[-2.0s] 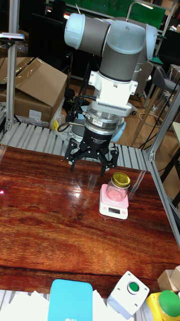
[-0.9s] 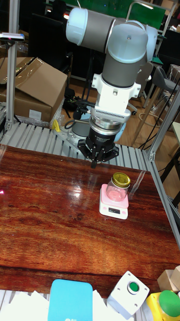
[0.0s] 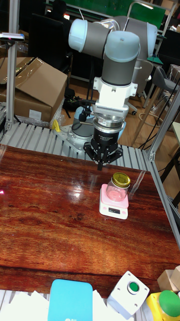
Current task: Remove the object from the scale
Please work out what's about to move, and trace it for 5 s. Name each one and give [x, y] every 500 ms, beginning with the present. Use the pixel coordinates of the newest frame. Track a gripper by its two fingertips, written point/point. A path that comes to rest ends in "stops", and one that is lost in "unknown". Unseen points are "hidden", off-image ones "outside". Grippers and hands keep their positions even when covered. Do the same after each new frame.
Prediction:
black robot gripper: [98, 170]/[100, 170] [100, 170]/[102, 171] [101, 171]/[103, 172] [114, 164]/[118, 164] [110, 164]/[127, 165] [108, 168]/[131, 169] [109, 172]/[131, 172] [110, 176]/[132, 176] [111, 180]/[134, 180] [112, 182]/[133, 182] [111, 183]/[131, 183]

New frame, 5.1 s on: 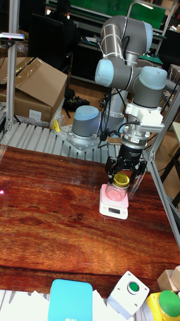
glass jar with gold lid: [118, 187] [117, 186] [105, 181] [89, 175] [78, 173] [66, 174] [64, 178] [63, 181] [60, 184] [58, 188] [60, 189]
black robot gripper: [111, 183]/[131, 184] [111, 182]/[130, 183] [98, 177]/[118, 178] [82, 171]/[103, 172] [70, 169]/[91, 170] [58, 172]/[79, 171] [56, 175]/[78, 174] [54, 177]/[76, 177] [52, 181]/[73, 181] [49, 184]/[71, 185] [51, 186]/[73, 186]

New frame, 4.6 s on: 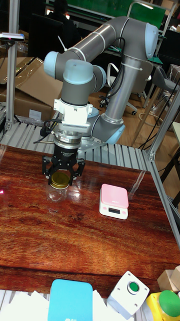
glass jar with gold lid: [58, 188] [60, 189] [61, 190] [61, 190] [61, 190] [61, 191] stops
black robot gripper: [49, 184]/[71, 185] [52, 187]/[73, 187] [53, 188]/[74, 187] [53, 189]/[74, 187] [53, 189]/[74, 186] [53, 190]/[75, 186] [53, 190]/[75, 186] [53, 189]/[74, 185] [59, 187]/[77, 184] [71, 186]/[82, 184] [82, 184]/[87, 184]

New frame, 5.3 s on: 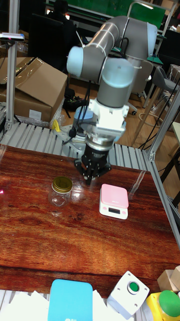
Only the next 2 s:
black robot gripper: [87, 184]/[89, 184] [87, 191]/[89, 191] [90, 191]/[92, 191] [93, 180]/[95, 180] [94, 174]/[96, 174]

